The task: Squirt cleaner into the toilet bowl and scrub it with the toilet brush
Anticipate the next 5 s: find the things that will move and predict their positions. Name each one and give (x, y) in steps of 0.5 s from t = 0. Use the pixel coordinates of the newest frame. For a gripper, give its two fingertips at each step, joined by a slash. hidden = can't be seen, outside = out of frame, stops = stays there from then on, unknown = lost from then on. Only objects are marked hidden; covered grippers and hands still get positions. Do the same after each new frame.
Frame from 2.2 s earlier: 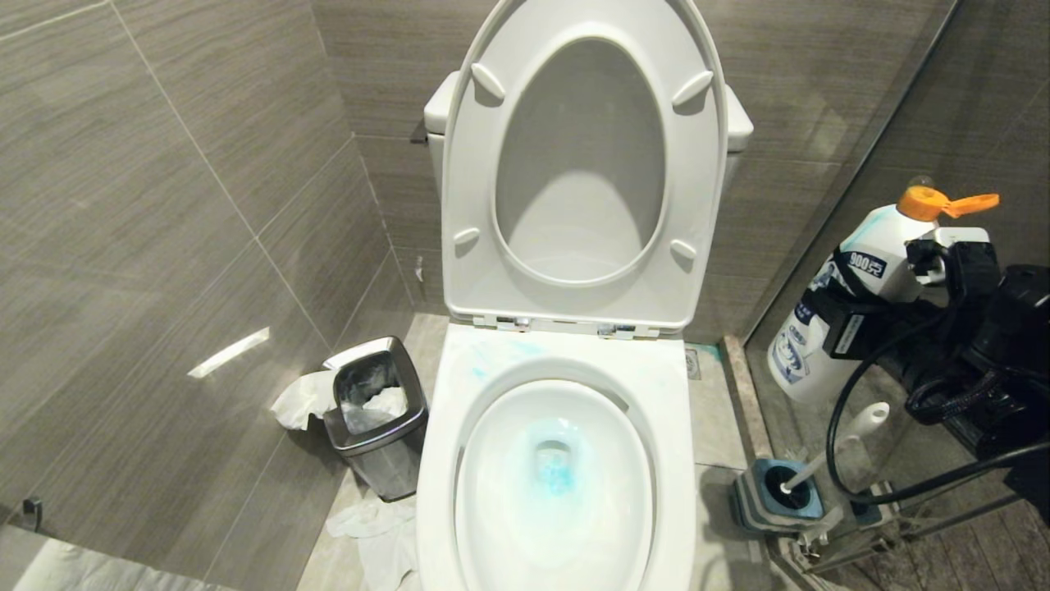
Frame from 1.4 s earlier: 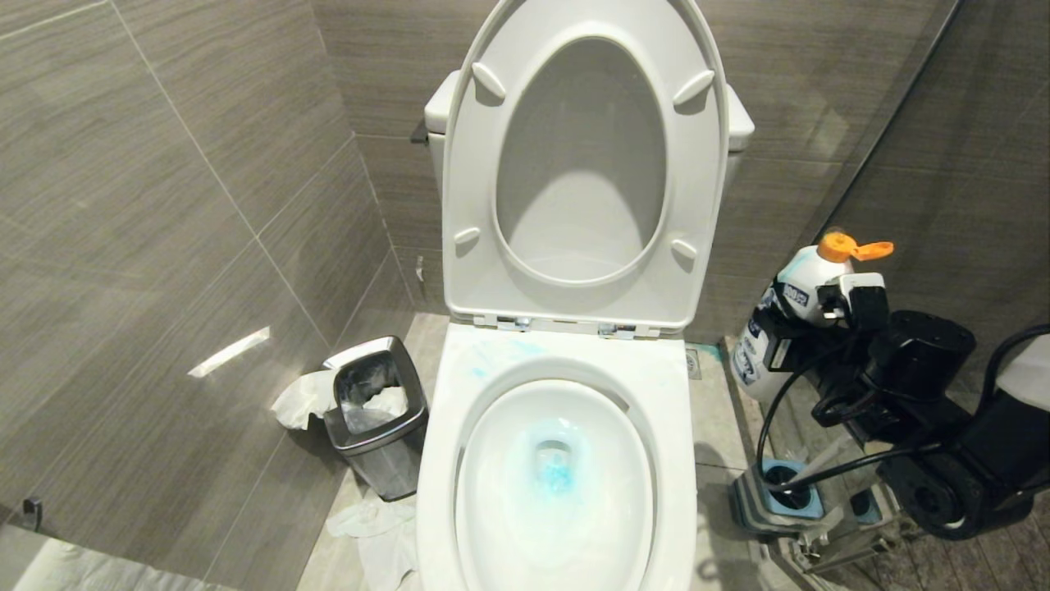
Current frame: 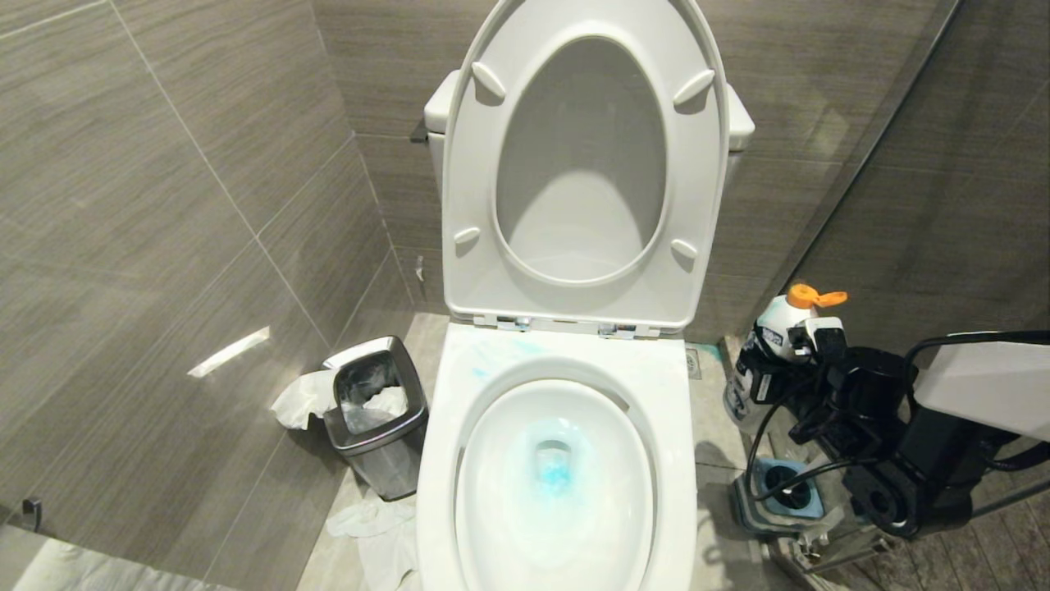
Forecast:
white cleaner bottle with orange cap: (771, 358) (774, 363) (768, 345) (763, 328) (754, 323) (749, 321) (750, 323) (745, 323) hidden hidden hidden
toilet brush with white handle and black bristles: (819, 461) (820, 460) (834, 445) (849, 431) (878, 420) (910, 409) (935, 404) stops
robot's right gripper: (753, 350)/(784, 350) (752, 356)/(784, 355) (746, 344)/(777, 343) (742, 319)/(773, 318) (732, 312)/(761, 310) (721, 304)/(749, 302) (712, 300)/(739, 298) (706, 295)/(733, 294) (700, 303)/(726, 301) (691, 307)/(717, 305) (684, 310)/(710, 309)

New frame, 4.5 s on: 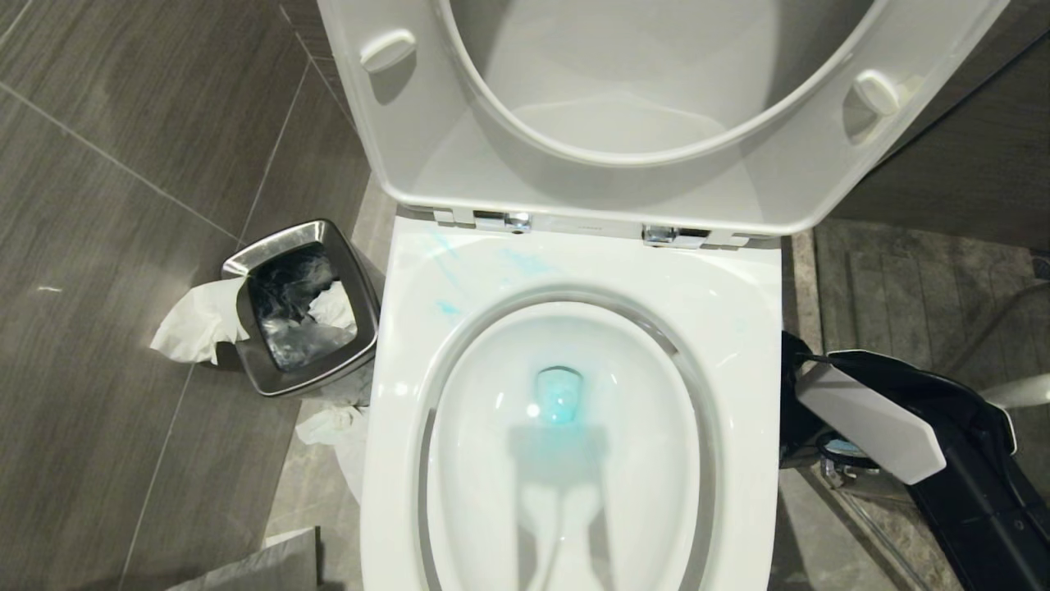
robot's right gripper: (691, 307)/(716, 305) (684, 310)/(710, 310) (689, 317)/(715, 317) (692, 322)/(719, 323) (695, 330)/(722, 330) (698, 330)/(725, 330) (697, 331)/(724, 331) (694, 324)/(720, 323) stops

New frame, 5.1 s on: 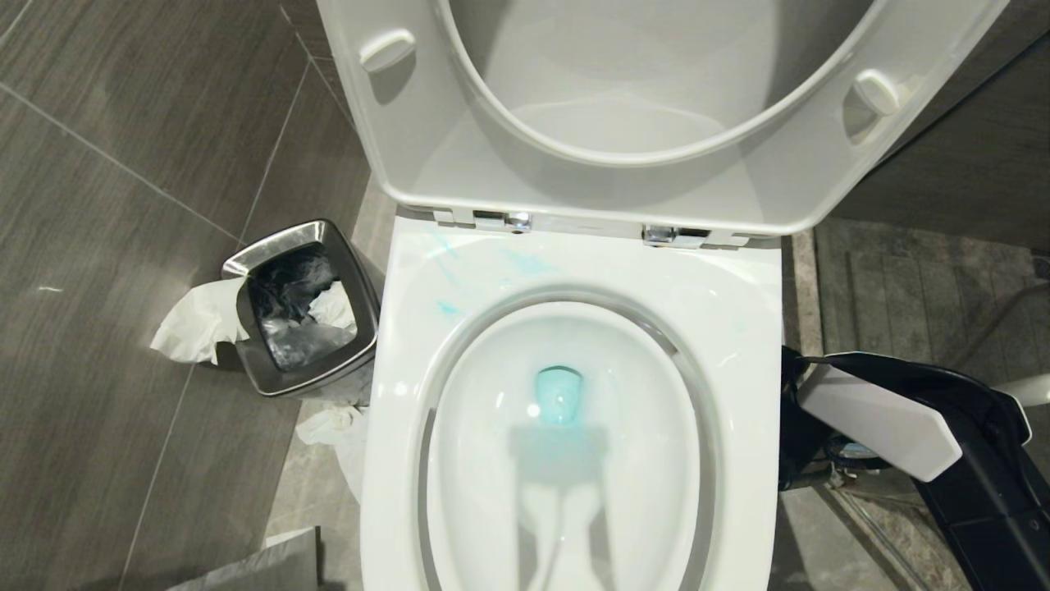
robot's right gripper: (685, 327)/(728, 326) (683, 340)/(735, 338) (697, 358)/(760, 353) (756, 361)/(836, 356) (860, 338)/(918, 336) (956, 345)/(958, 345) (993, 334)/(996, 334) outside outside outside (1022, 553)/(1024, 553)

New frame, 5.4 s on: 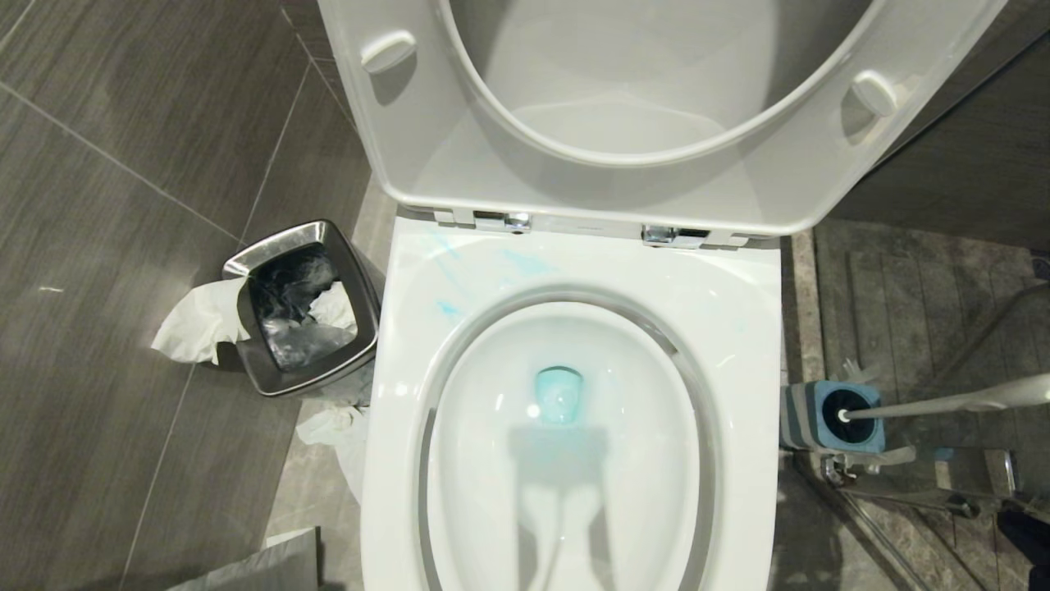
robot's right gripper: (1005, 525)/(1013, 523) (956, 507)/(1025, 497) (961, 474)/outside (948, 449)/(1048, 441) (933, 442)/(1032, 434) (911, 413)/(1007, 401) (897, 398)/(989, 386) (898, 381)/(990, 368) (914, 374)/(976, 368) (931, 375)/(945, 374) (935, 383)/(949, 382)

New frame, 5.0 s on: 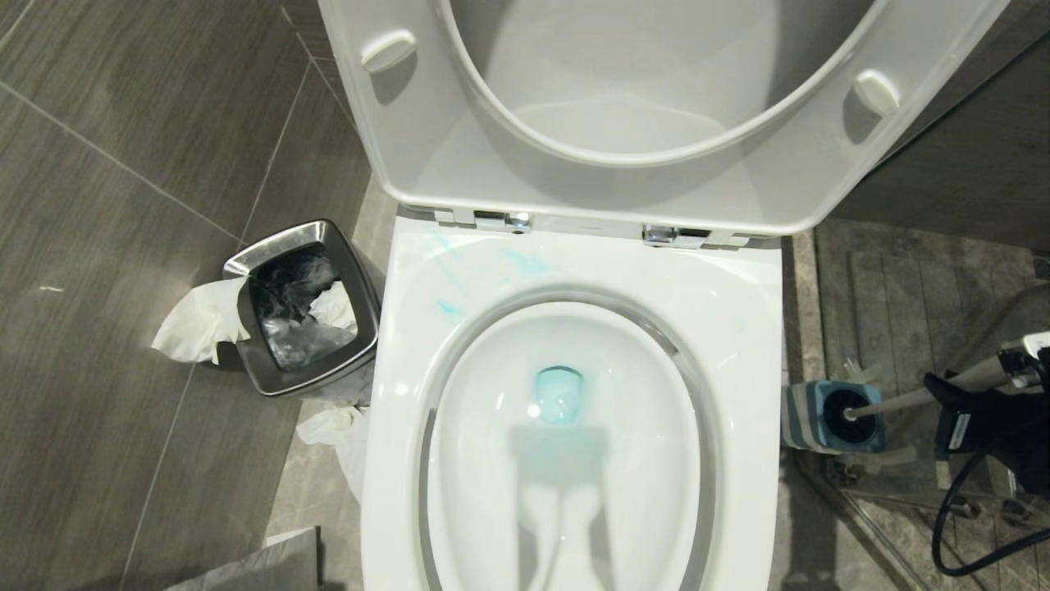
white cleaner bottle with orange cap: hidden hidden hidden hidden hidden hidden hidden hidden hidden (698, 352) (686, 374)
toilet brush with white handle and black bristles: (938, 391) (953, 400) (971, 397) (994, 394) (1008, 396) (1010, 415) (1014, 411) (1018, 405) (1019, 395) (1022, 385) (1027, 381)
robot's right gripper: (935, 383)/(949, 382) (969, 396)/(985, 395) (1014, 381)/(1032, 381) outside outside outside outside outside outside outside outside

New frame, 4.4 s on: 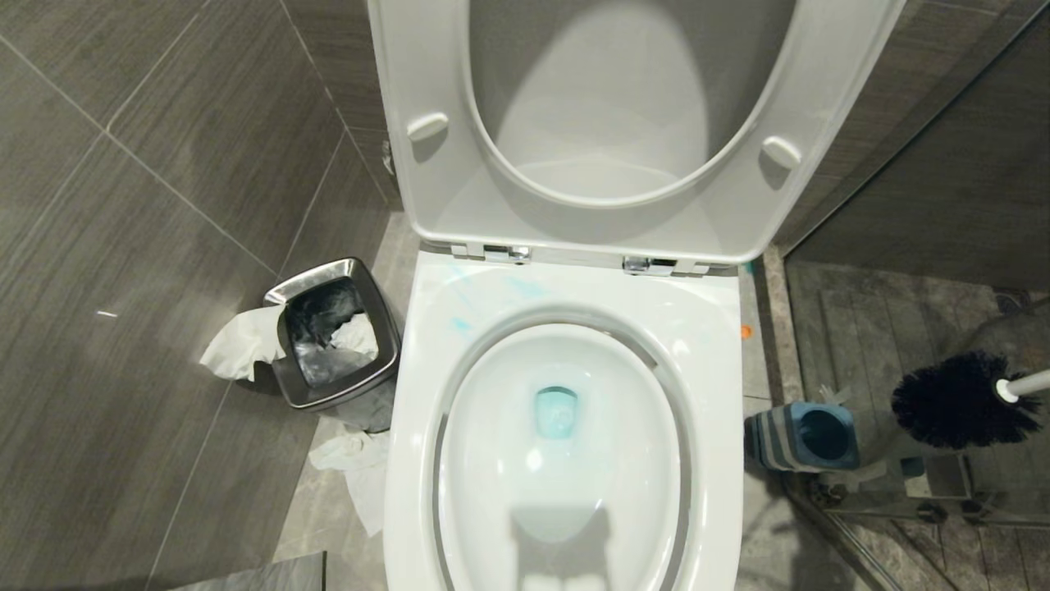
white cleaner bottle with orange cap: (701, 348) (688, 370) (676, 392) (666, 409) stops
toilet brush with white handle and black bristles: (1020, 386) (1026, 381) (1031, 377) (1033, 368) (974, 324) (914, 280) (787, 247) (670, 267) (599, 314) (561, 377) (562, 383)
robot's right gripper: outside outside outside outside outside (986, 198)/(1007, 200) (797, 203)/(817, 202) (664, 231)/(681, 231) (600, 280)/(613, 280) (563, 336)/(574, 336) (562, 377)/(572, 377)

